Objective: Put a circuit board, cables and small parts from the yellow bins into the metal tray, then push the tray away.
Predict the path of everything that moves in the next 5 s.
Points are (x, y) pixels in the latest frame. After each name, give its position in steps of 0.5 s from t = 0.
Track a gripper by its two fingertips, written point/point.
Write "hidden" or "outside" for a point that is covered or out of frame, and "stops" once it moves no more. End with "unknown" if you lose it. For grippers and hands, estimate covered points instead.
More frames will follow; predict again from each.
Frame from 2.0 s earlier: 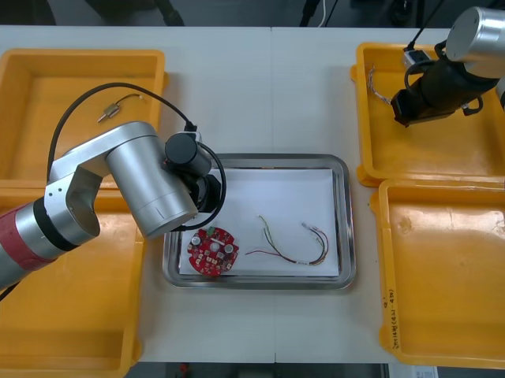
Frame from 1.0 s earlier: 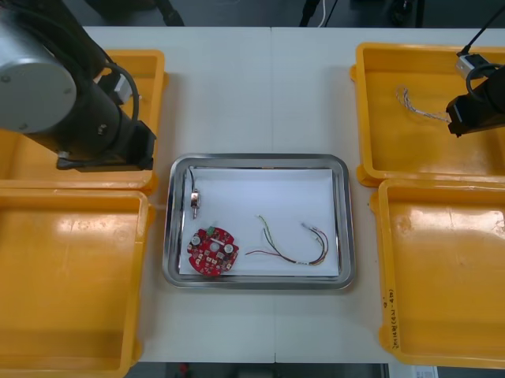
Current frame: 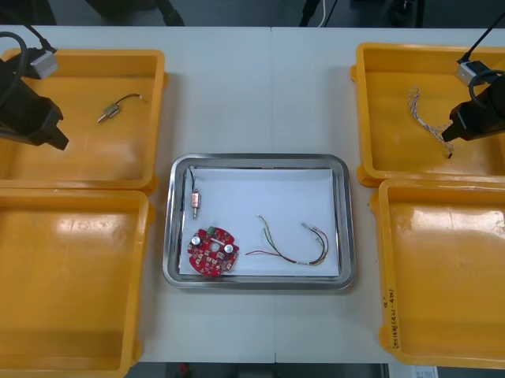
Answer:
black and white twisted cable: (429, 125) (429, 125) (429, 125) (429, 125) (429, 125) (430, 125) (430, 126) (434, 117) (441, 96) (365, 94) (339, 122)
small metal part with black lead: (115, 108) (115, 108) (115, 108) (115, 108) (115, 108) (115, 108) (115, 108) (115, 110) (115, 112) (77, 105) (62, 109)
robot's left gripper: (64, 147)/(38, 142) (65, 131)/(42, 123) (69, 111)/(46, 102) (104, 102)/(83, 94) (119, 105)/(98, 97) (115, 115)/(98, 101) (123, 120)/(107, 107) (121, 115)/(115, 110) (121, 119)/(116, 116) (83, 111)/(79, 108) (47, 106)/(42, 102)
robot's right gripper: (443, 140)/(464, 135) (444, 130)/(464, 123) (426, 122)/(445, 114) (412, 115)/(430, 105) (410, 127)/(428, 116) (408, 131)/(426, 121) (415, 124)/(416, 124) (421, 116)/(421, 115) (428, 97)/(429, 96) (358, 92)/(358, 92) (322, 121)/(322, 120)

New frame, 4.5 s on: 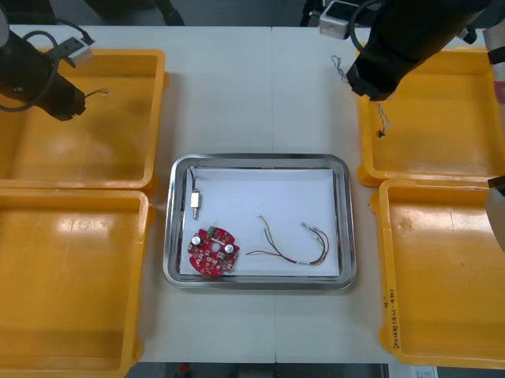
black and white twisted cable: (365, 94) (339, 122) (313, 151) (297, 176) (300, 188) (296, 189) stops
small metal part with black lead: (77, 105) (62, 109) (48, 113) (43, 112) (69, 120) (76, 120) (80, 120) (80, 121) (89, 125) (111, 135) hidden
robot's left gripper: (83, 111)/(79, 108) (47, 106)/(42, 102) (43, 115)/(36, 112) (44, 122)/(36, 119) (71, 130)/(63, 128) (81, 131)/(73, 129) (81, 131)/(73, 129) (82, 131)/(74, 129) (85, 131)/(76, 130) (113, 143)/(105, 143) (155, 175)/(146, 174)
robot's right gripper: (358, 92)/(358, 92) (322, 121)/(322, 120) (292, 149)/(292, 148) (289, 178)/(289, 177) (288, 193)/(288, 193) (289, 193)/(289, 191) (289, 204)/(289, 180) (305, 199)/(306, 172) (330, 149)/(346, 126) (410, 140)/(435, 127) (474, 152)/(503, 148)

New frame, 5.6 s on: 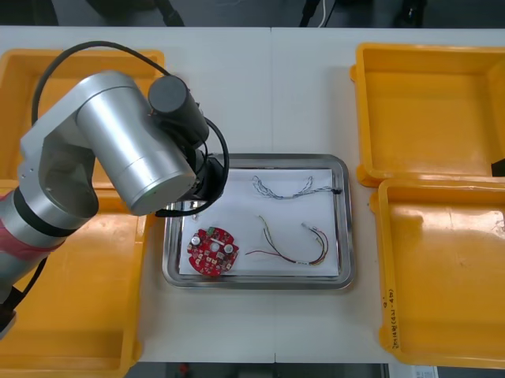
robot's left gripper: (201, 188)/(194, 187) (213, 194)/(206, 193) (219, 196)/(209, 196) (226, 196)/(201, 196) (221, 186)/(194, 188) (169, 157)/(140, 163) (105, 130)/(75, 134) (54, 143)/(25, 144) (23, 167)/outside (3, 178)/outside (3, 178)/outside
robot's right gripper: (493, 173)/outside (494, 180)/outside (493, 180)/outside (493, 180)/outside (492, 181)/outside (491, 181)/outside (470, 175)/(498, 173) (395, 176)/(418, 163) (318, 217)/(332, 193) (271, 264)/(280, 234) (259, 281)/(263, 251)

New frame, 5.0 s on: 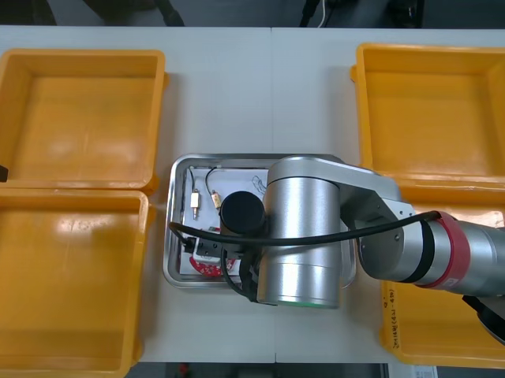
black and white twisted cable: (294, 189) (294, 189) (294, 189) (294, 189) (294, 189) (294, 191) (295, 194) (294, 193) (293, 186) (292, 175) (294, 155)
small metal part with black lead: (215, 197) (215, 197) (215, 197) (215, 197) (215, 197) (215, 199) (215, 202) (215, 201) (214, 194) (214, 183) (218, 162)
metal tray: (259, 221) (259, 221) (259, 221) (259, 221) (259, 221) (259, 224) (259, 226) (258, 225) (258, 219) (257, 206) (260, 184)
small metal part with black lead: (194, 197) (194, 197) (194, 197) (194, 197) (194, 197) (194, 199) (195, 201) (195, 200) (194, 194) (194, 183) (198, 162)
round red circuit board: (213, 251) (213, 251) (213, 251) (213, 251) (213, 251) (213, 254) (213, 256) (213, 255) (212, 248) (213, 236) (216, 212)
multicoloured cable: hidden hidden (291, 245) (291, 245) (291, 245) (291, 248) (291, 250) (291, 249) (290, 242) (290, 229) (292, 206)
robot's right gripper: (259, 281)/(263, 251) (261, 281)/(261, 252) (265, 300)/(265, 272) (260, 307)/(260, 279) (260, 303)/(260, 275) (261, 303)/(261, 276) (258, 306)/(258, 278) (258, 296)/(258, 286) (259, 289)/(259, 280) (254, 270)/(254, 262) (257, 246)/(257, 239)

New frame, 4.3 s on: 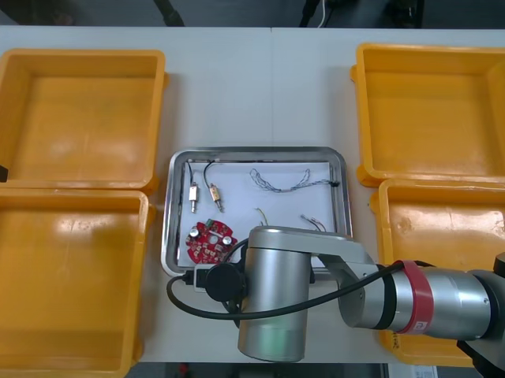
black and white twisted cable: (291, 182) (293, 162) (295, 142) (294, 124) (289, 110) (286, 96) (287, 83) (286, 72) (284, 68) (282, 65) (280, 60)
small metal part with black lead: (213, 190) (216, 169) (220, 148) (220, 130) (216, 116) (215, 101) (216, 87) (215, 75) (214, 72) (212, 70) (211, 67)
metal tray: (256, 213) (259, 191) (262, 169) (262, 150) (257, 134) (255, 118) (255, 102) (253, 91) (253, 88) (252, 85) (252, 82)
small metal part with black lead: (193, 190) (197, 169) (201, 148) (201, 130) (197, 115) (195, 100) (198, 86) (197, 74) (196, 72) (194, 70) (193, 68)
round red circuit board: (211, 243) (215, 220) (218, 197) (218, 176) (214, 160) (211, 143) (212, 126) (211, 113) (211, 111) stops
multicoloured cable: (290, 237) (291, 214) (293, 191) (291, 171) (287, 155) (284, 139) (284, 123) (282, 109) (281, 107) (280, 104) (279, 101)
robot's right gripper: (256, 279)/(256, 270) (254, 254)/(254, 246) (260, 229)/(260, 222) (263, 203)/(263, 197) (258, 182)/(258, 176) (252, 169)/(252, 164) (253, 148)/(253, 143) (249, 133)/(250, 129) (250, 125)/(250, 120) stops

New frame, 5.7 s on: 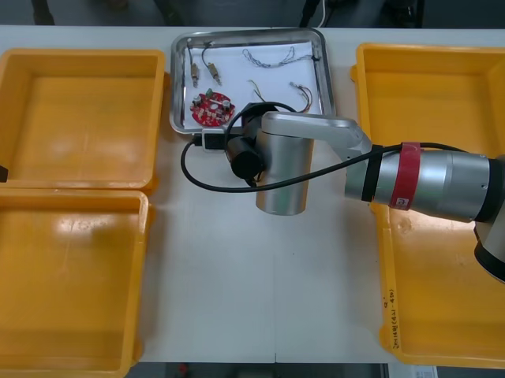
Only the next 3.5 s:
robot's right gripper: (251, 142)/(251, 118) (253, 149)/(256, 122) (287, 159)/(299, 130) (302, 143)/(327, 123) (389, 143)/(419, 139) (473, 167)/(503, 172) (496, 197)/outside (496, 199)/outside

